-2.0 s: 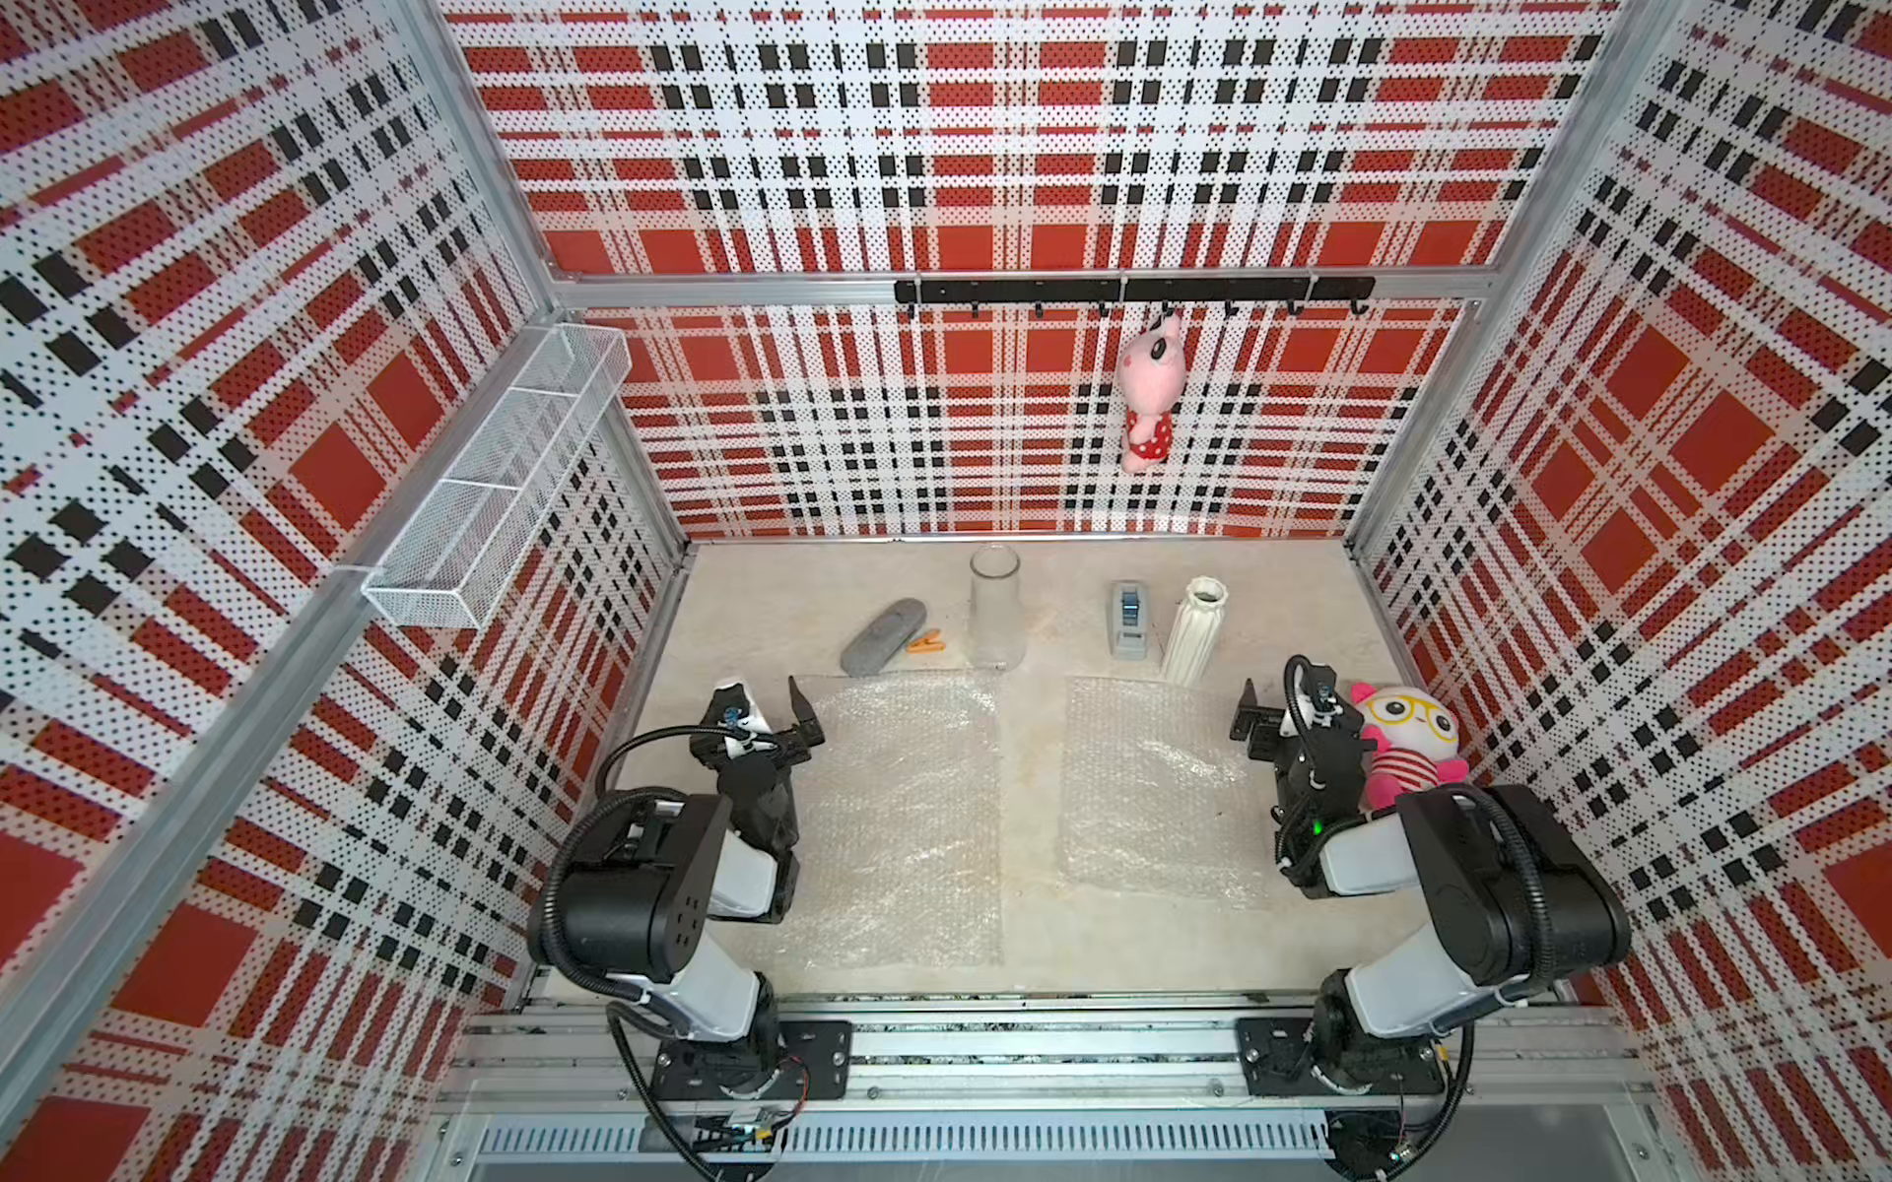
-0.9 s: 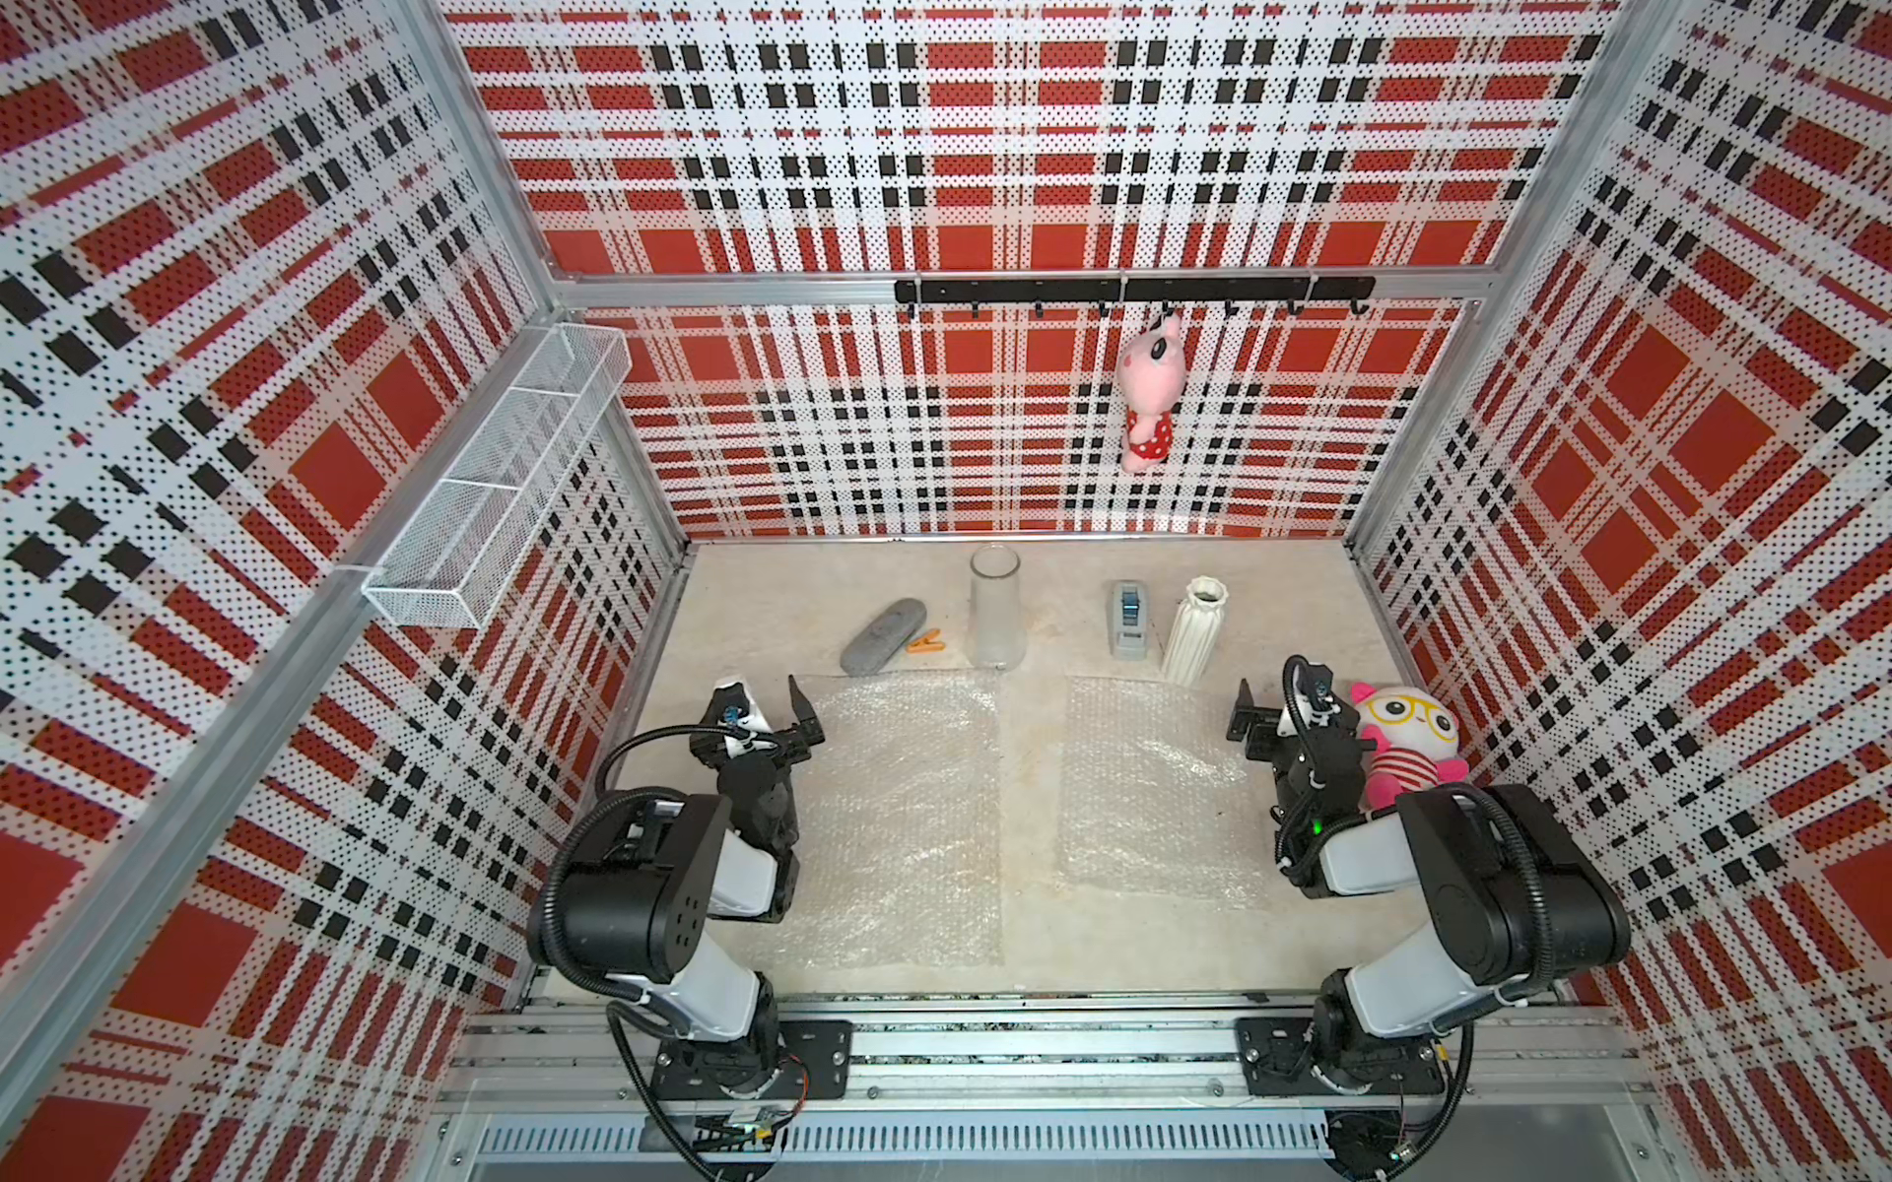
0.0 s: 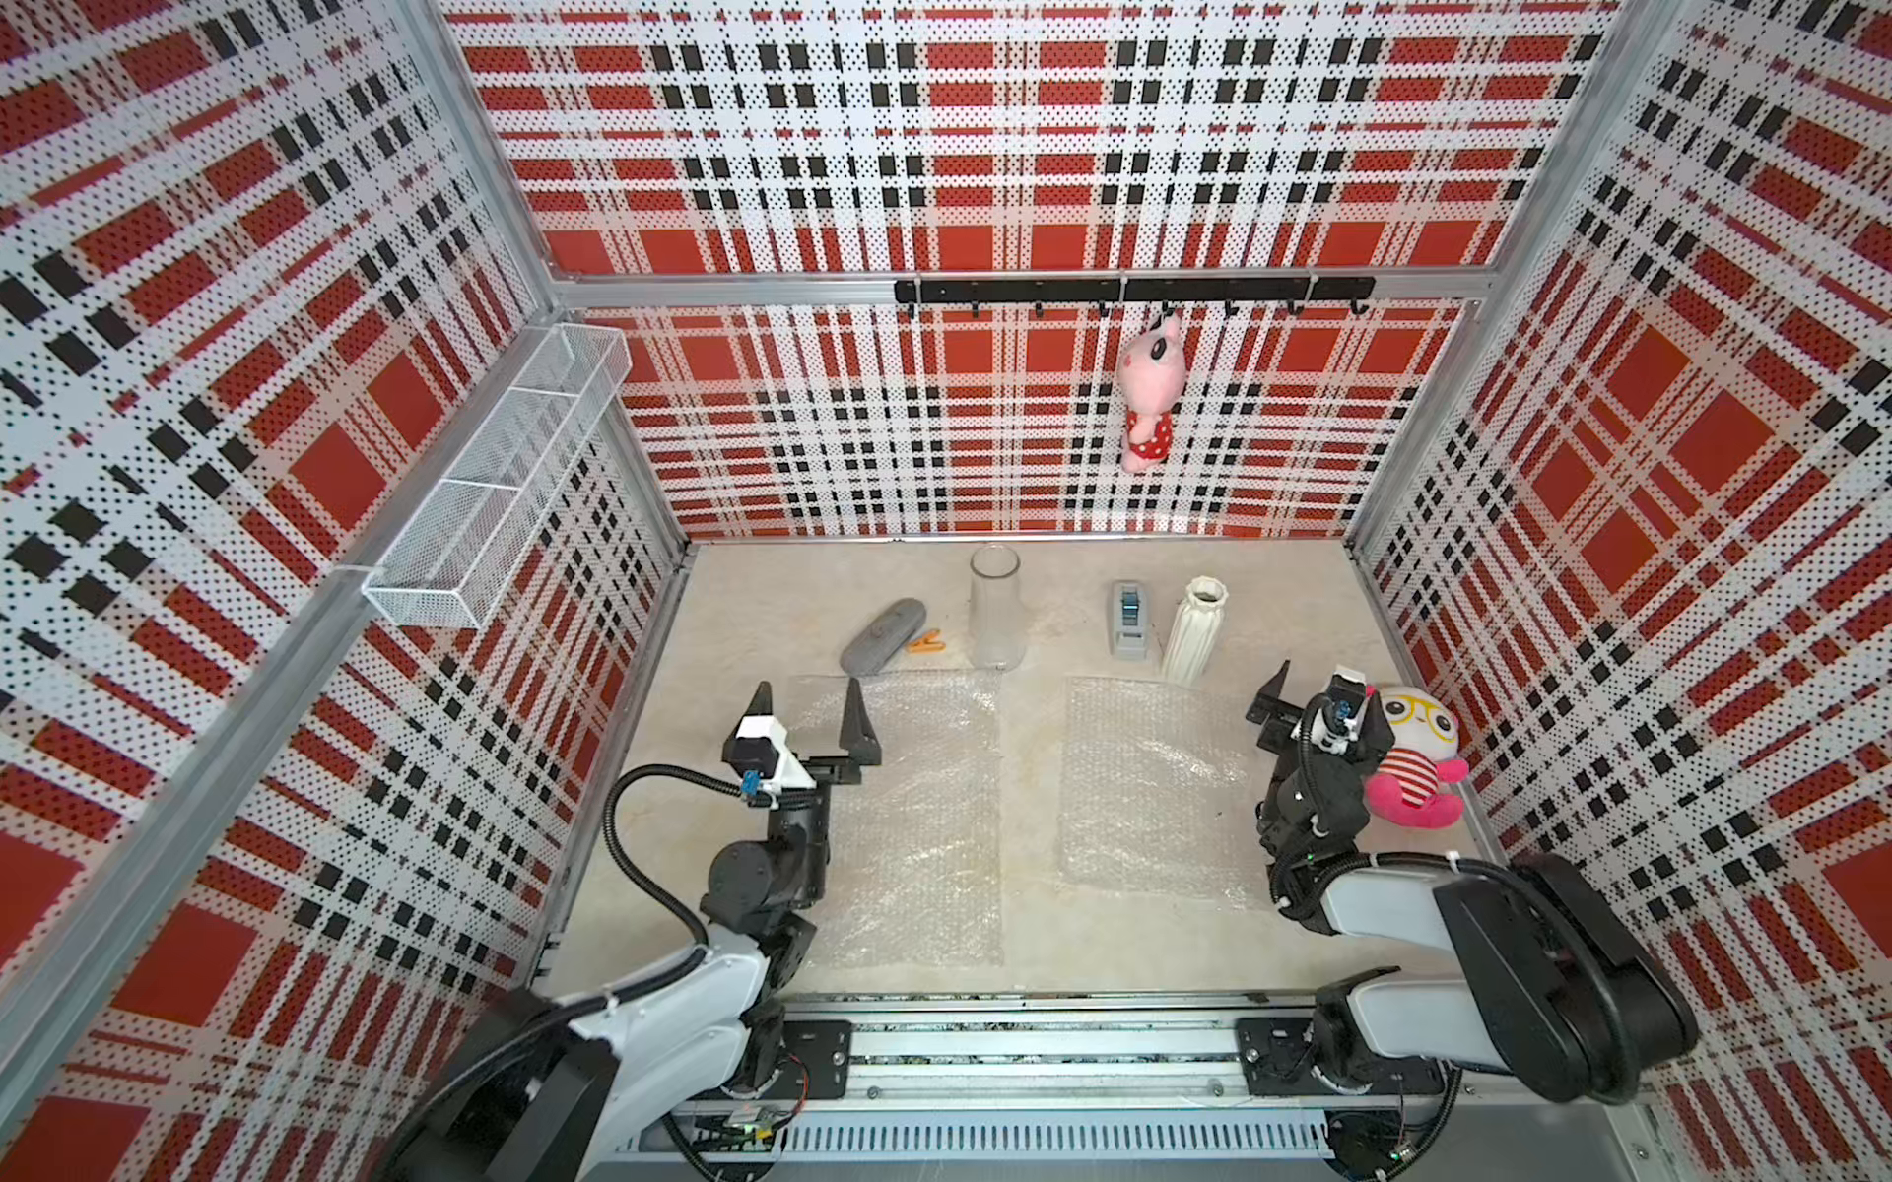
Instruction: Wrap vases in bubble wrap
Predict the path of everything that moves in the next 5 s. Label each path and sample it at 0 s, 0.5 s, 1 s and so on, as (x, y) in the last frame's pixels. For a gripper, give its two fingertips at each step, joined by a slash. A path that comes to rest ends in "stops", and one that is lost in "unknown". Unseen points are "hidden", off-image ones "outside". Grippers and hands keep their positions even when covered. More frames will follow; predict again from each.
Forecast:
white ribbed vase: (1194, 629) (1194, 629) (1194, 629) (1192, 629) (1193, 628) (1202, 609) (1213, 624) (1197, 691) (1144, 727) stops
bubble wrap sheet: (1162, 789) (1162, 789) (1162, 789) (1162, 789) (1162, 789) (1162, 789) (1162, 789) (1149, 789) (1116, 789) stops
robot's left gripper: (766, 683)/(853, 680) (901, 659)/(976, 667) (854, 699)/(931, 686) (817, 729)/(885, 694) (830, 730)/(893, 696) (835, 728)/(898, 695) (863, 720)/(927, 694) stops
robot's right gripper: (1284, 665)/(1370, 695) (1231, 624)/(1310, 643) (1169, 640)/(1237, 652) (1171, 630)/(1236, 647) (1172, 621)/(1221, 636) (1181, 603)/(1222, 610) (1213, 595)/(1261, 596) (1171, 735)/(1215, 722) (1112, 739)/(1150, 731) (1118, 737)/(1157, 722) (1119, 756)/(1162, 736)

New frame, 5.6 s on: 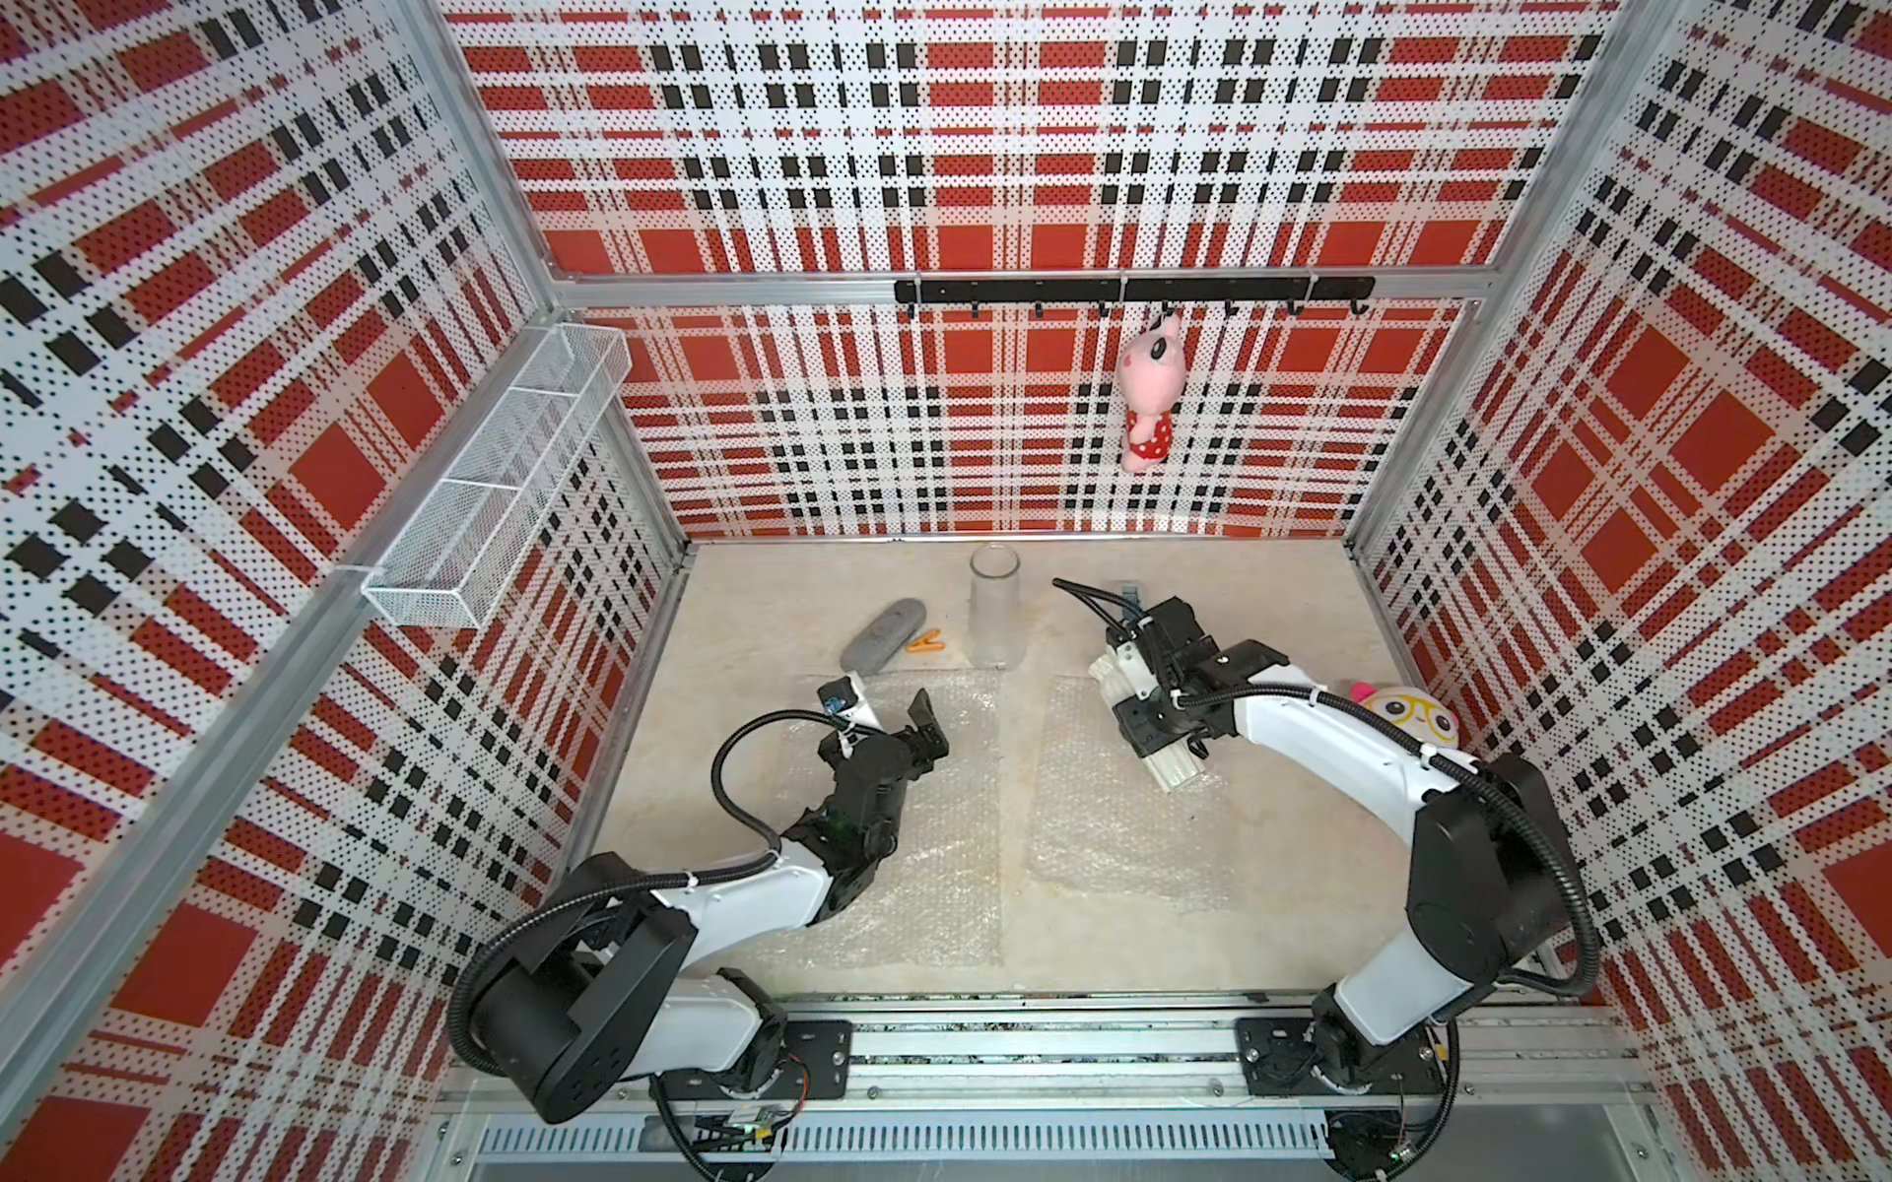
white ribbed vase: (1147, 721) (1197, 742) (1177, 733) (1143, 744) (1128, 764) (1119, 789) stops
robot's left gripper: (859, 716)/(924, 693) (1022, 747)/(1073, 747) (1043, 797)/(1092, 795) (1026, 775)/(1074, 767) (912, 784)/(957, 763) (875, 788)/(915, 762) (890, 793)/(931, 767) (889, 792)/(931, 767) (903, 792)/(947, 769) (892, 788)/(936, 764) (879, 787)/(923, 761)
robot's right gripper: (1129, 730)/(1167, 709) (1171, 748)/(1213, 737) (1155, 738)/(1195, 727) (1117, 755)/(1153, 732) (1109, 781)/(1135, 743) (1116, 810)/(1128, 765) (1110, 825)/(1128, 755) (1087, 756)/(1140, 692) (1072, 855)/(1102, 823) (1064, 885)/(1082, 860) (1081, 851)/(1084, 848)

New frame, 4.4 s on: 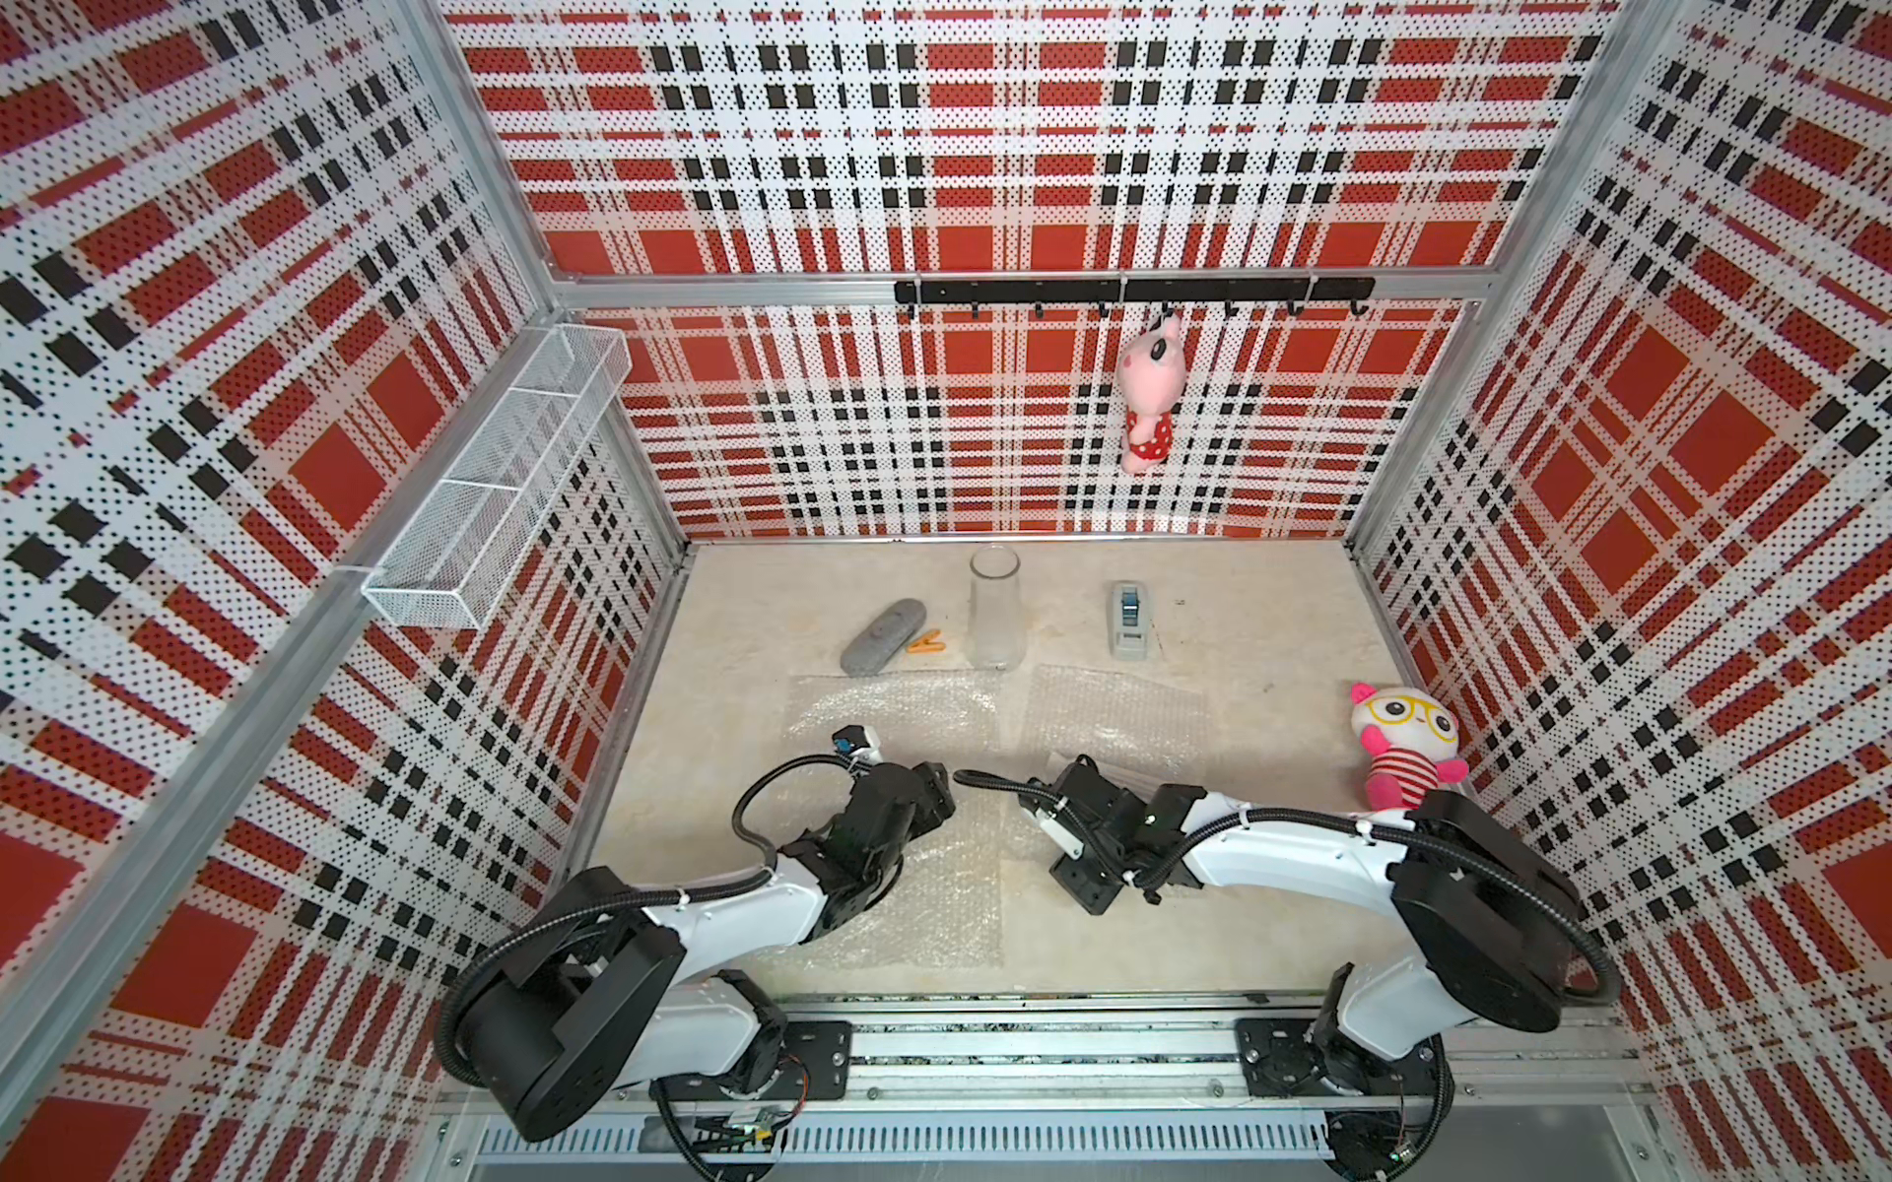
white ribbed vase: (1112, 798) (1112, 795) (1112, 791) (1114, 781) (1120, 771) (1125, 767) stops
bubble wrap sheet: (1112, 771) (1112, 768) (1114, 758) (1117, 747) (1123, 741) (1127, 739) stops
robot's left gripper: (896, 791)/(941, 767) (879, 787)/(923, 761) (891, 795)/(936, 771) (943, 803)/(992, 788) (988, 796)/(1052, 786) (998, 771)/(1060, 759) (1006, 760)/(1068, 749) (1005, 750)/(1065, 737) stops
robot's right gripper: (1064, 884)/(1089, 853) (1076, 859)/(1078, 855) (1085, 813)/(1088, 809) (1102, 764)/(1105, 761) (1097, 746)/(1100, 743) (1093, 739)/(1096, 737) (1105, 724)/(1129, 709) (1101, 765)/(1108, 760) (1099, 739)/(1104, 736) (1097, 743)/(1105, 738) (1086, 764)/(1134, 716)

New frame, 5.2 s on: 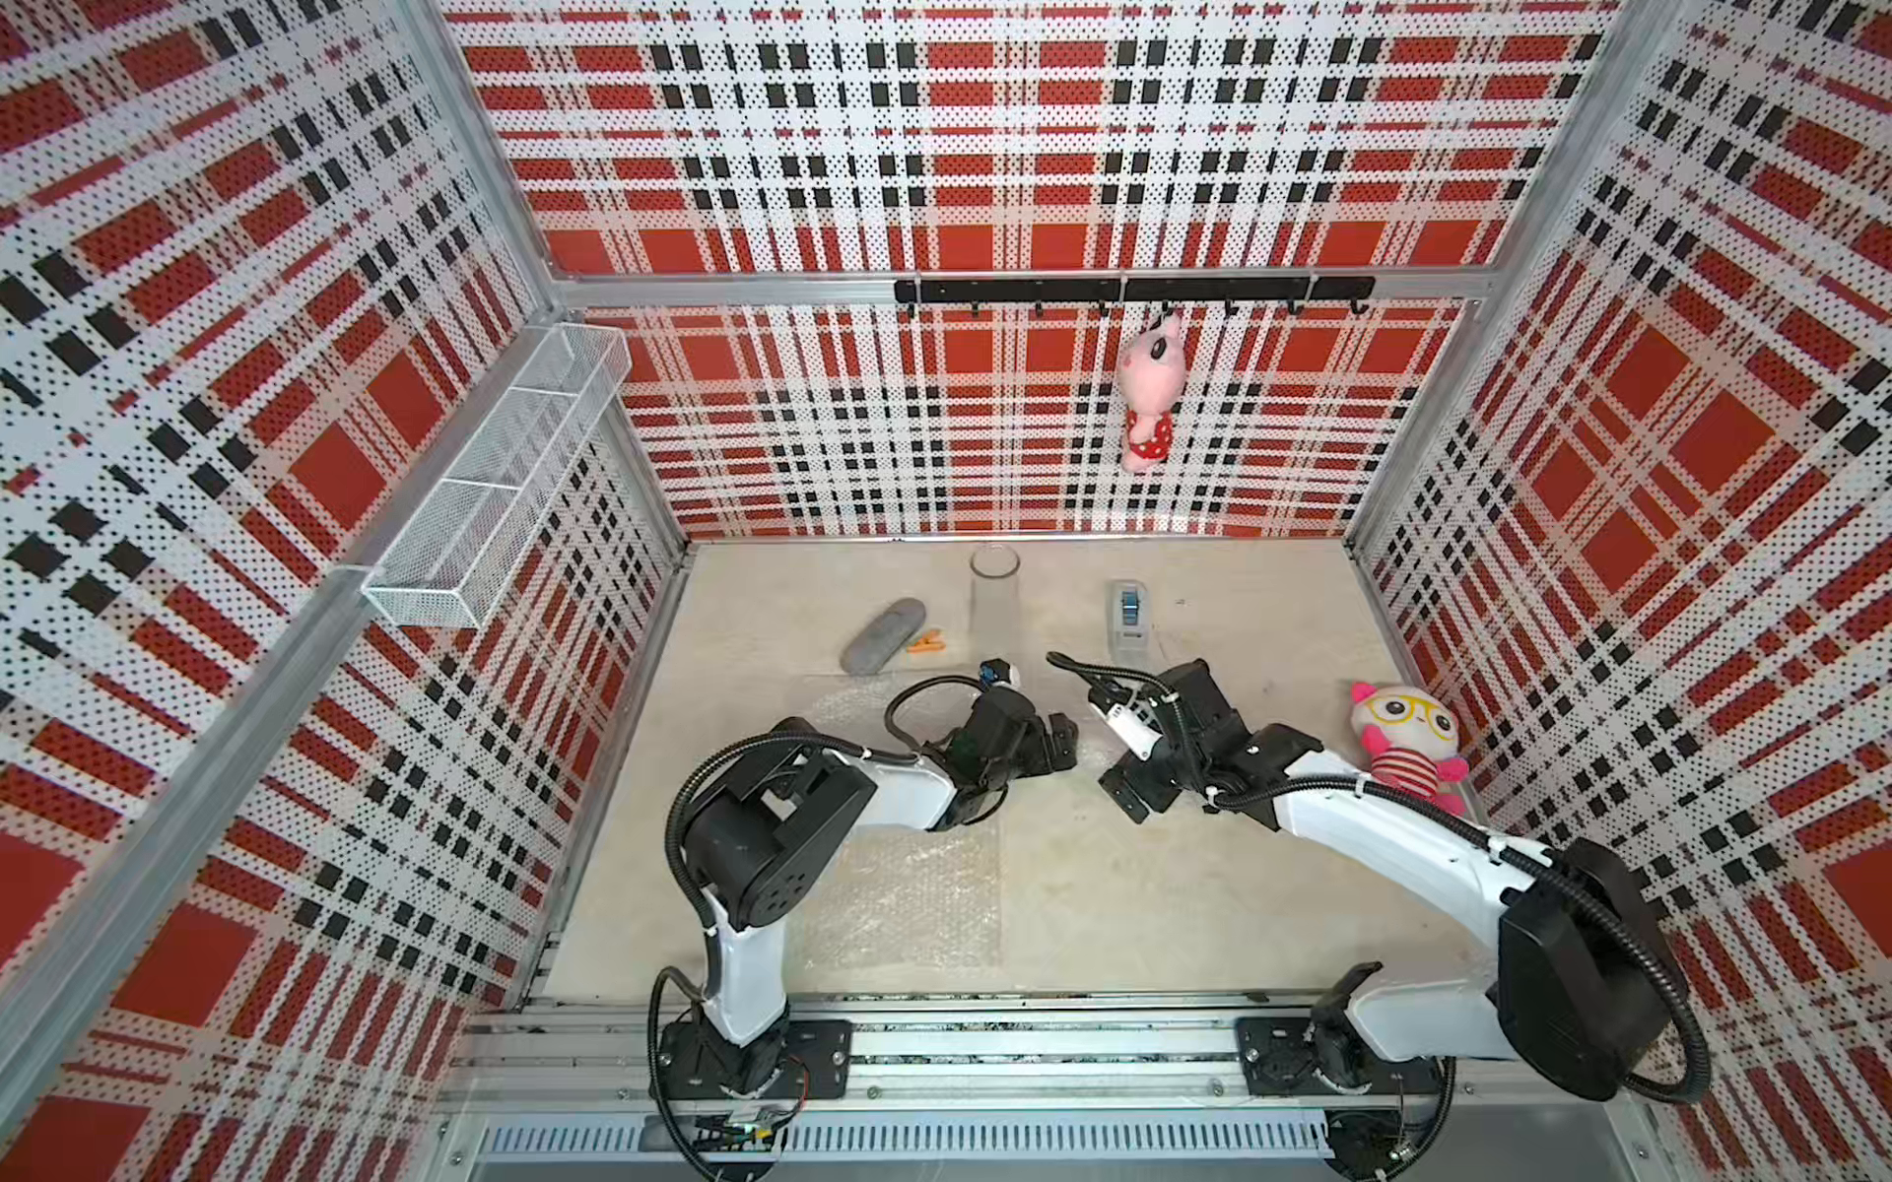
white ribbed vase: (1138, 765) (1130, 768) (1121, 772) (1110, 778) (1096, 782) (1083, 784) (1079, 792) (1075, 792) stops
bubble wrap sheet: (1138, 742) (1130, 749) (1121, 756) (1110, 765) (1097, 772) (1086, 776) stops
robot's left gripper: (1012, 739)/(1074, 729) (1012, 736)/(1073, 726) (1004, 730)/(1064, 719) (976, 725)/(1035, 708) (937, 764)/(993, 741) (1013, 777)/(1052, 757) (1047, 764)/(1081, 742) stops
robot's right gripper: (1104, 783)/(1153, 726) (1100, 799)/(1140, 745) (1097, 804)/(1128, 763) (1097, 807)/(1126, 774) (1070, 801)/(1105, 788) (1052, 792)/(1083, 790) (1048, 795)/(1075, 799) (1041, 797)/(1063, 800) (1042, 799)/(1064, 800) (1111, 729)/(1173, 720) (1101, 753)/(1126, 755)

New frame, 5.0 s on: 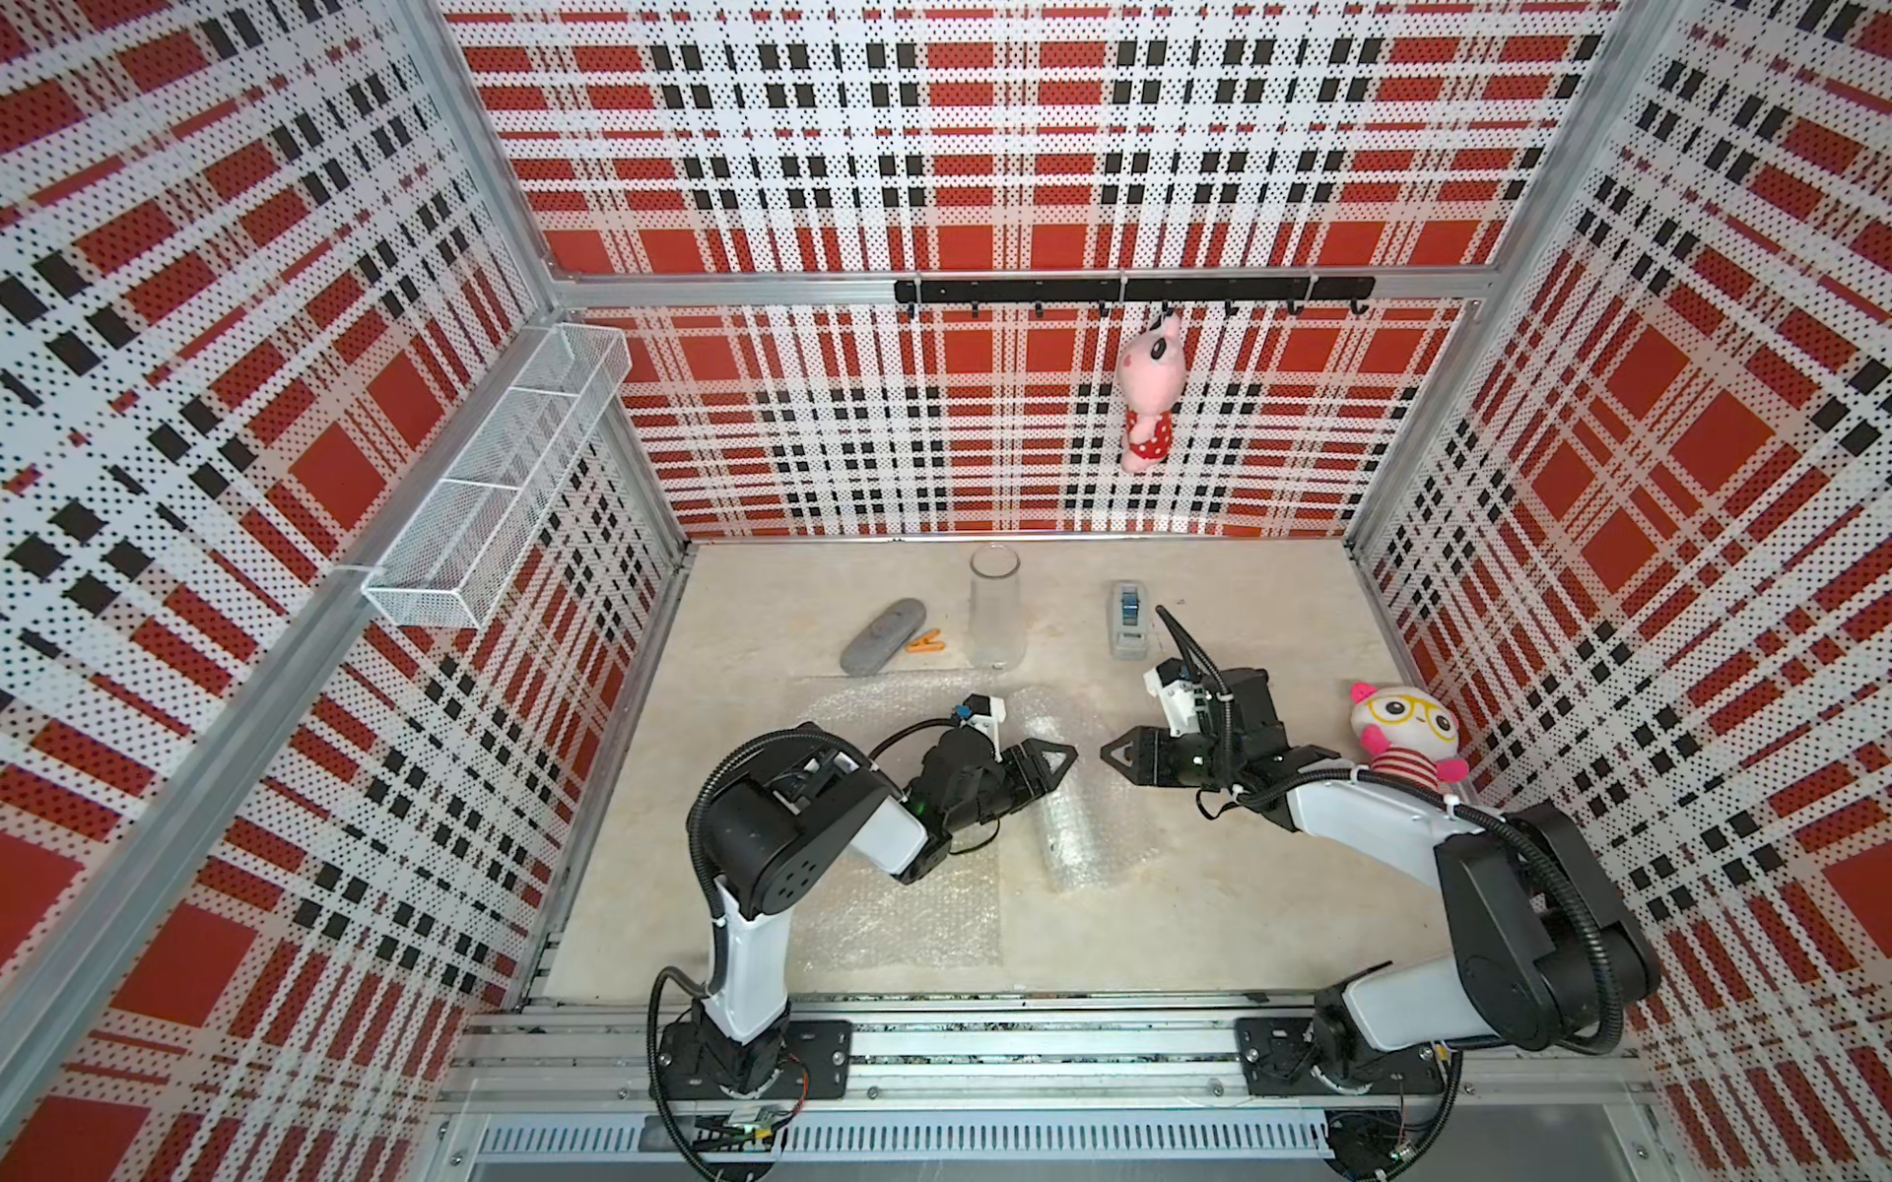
robot's left gripper: (1050, 770)/(1075, 754) (1051, 771)/(1075, 753) (1045, 775)/(1065, 754) (1047, 771)/(1064, 749) (1042, 770)/(1056, 746) (1015, 765)/(1034, 727) (1010, 783)/(1035, 748) (1023, 773)/(1049, 751) (1041, 786)/(1065, 763) stops
robot's right gripper: (1101, 753)/(1126, 755) (1048, 824)/(1085, 814) (1035, 830)/(1077, 816) (1031, 828)/(1071, 816) (1028, 831)/(1066, 819) (1043, 834)/(1081, 815) (1066, 814)/(1107, 800) (1065, 792)/(1106, 779) (1053, 825)/(1089, 813) (1033, 830)/(1066, 818) (1041, 815)/(1089, 796)

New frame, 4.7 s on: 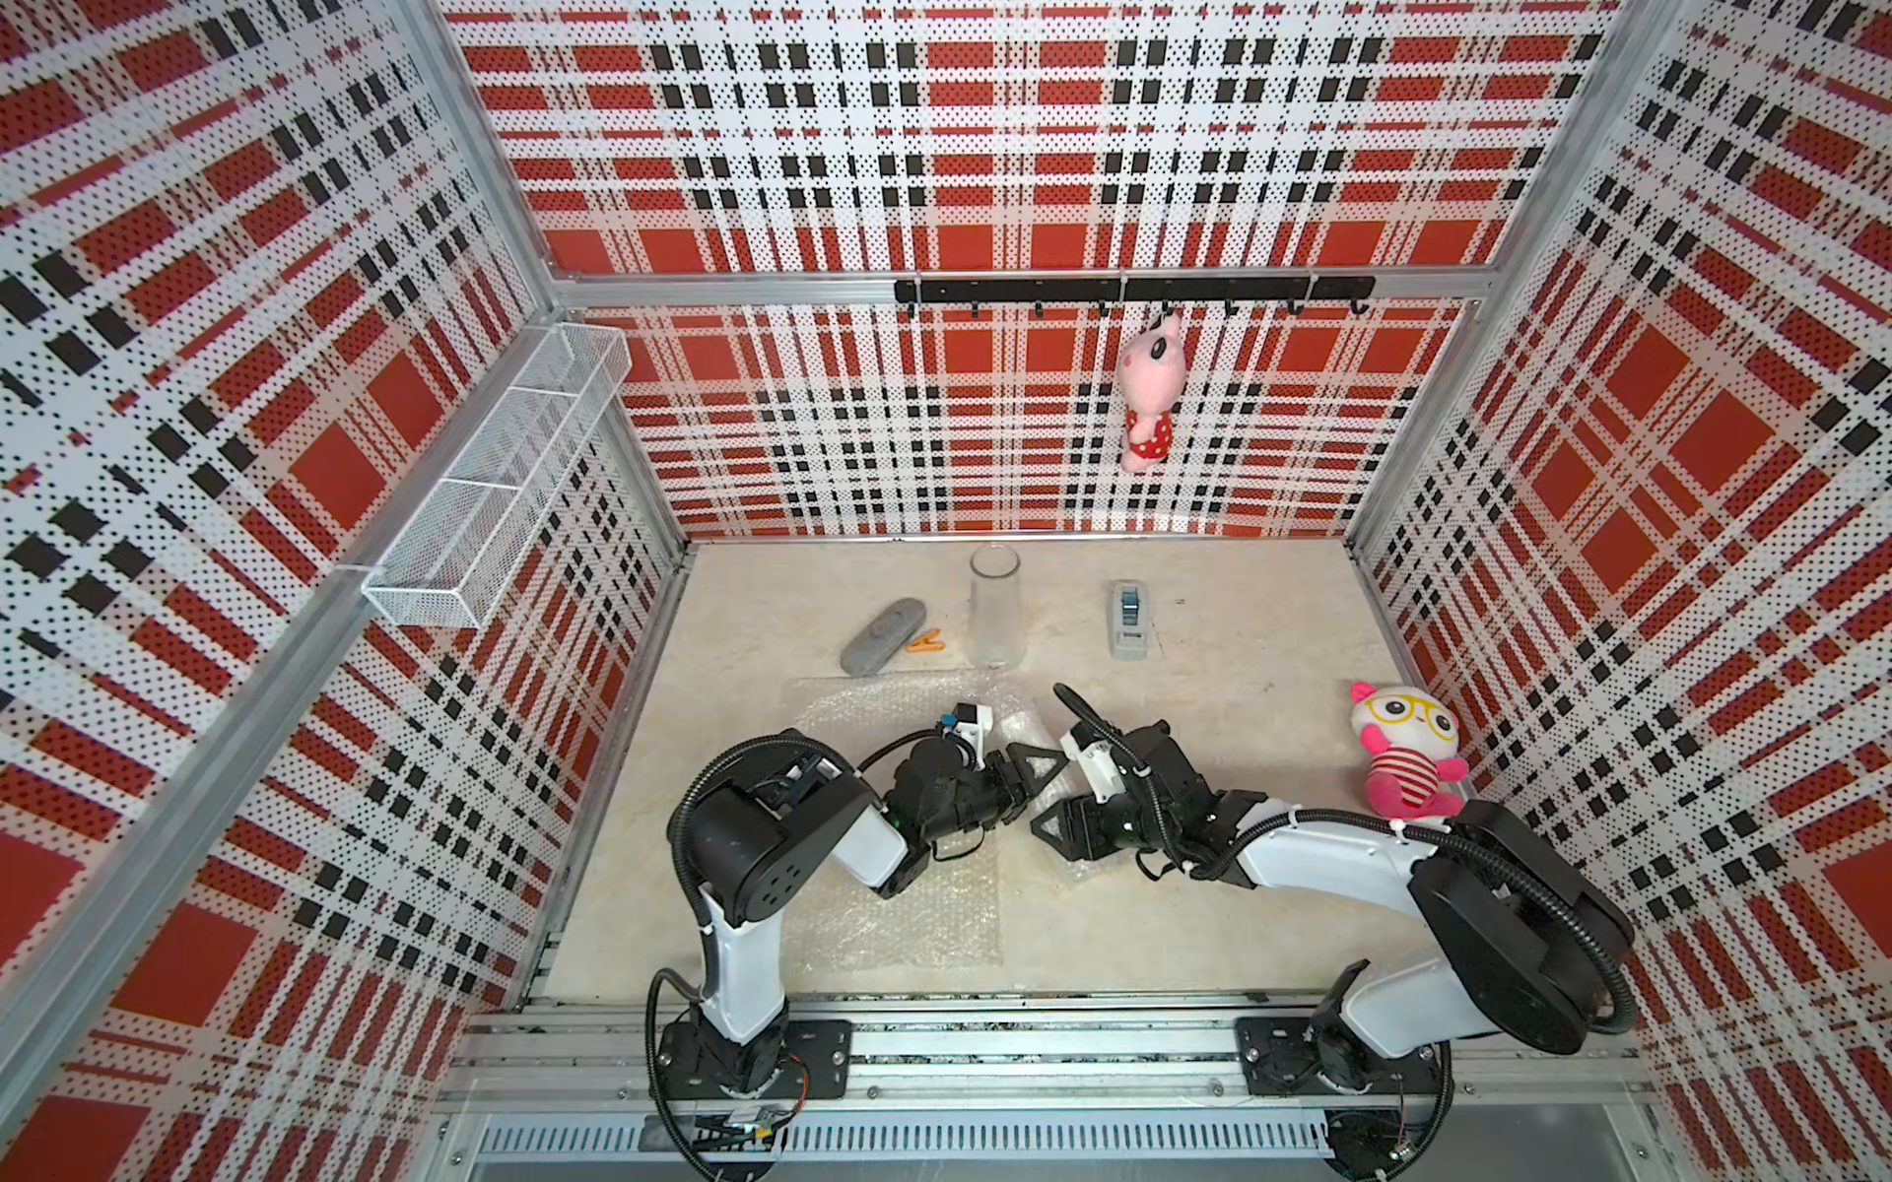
robot's right gripper: (1033, 828)/(1066, 817) (1073, 779)/(1123, 764) (1087, 754)/(1115, 754) (1081, 768)/(1109, 770) (1082, 769)/(1116, 770) (1093, 788)/(1095, 788) (1103, 775)/(1105, 775) (1104, 779)/(1106, 779) (1106, 776)/(1108, 776) (1103, 763)/(1106, 763) (1112, 743)/(1115, 743)

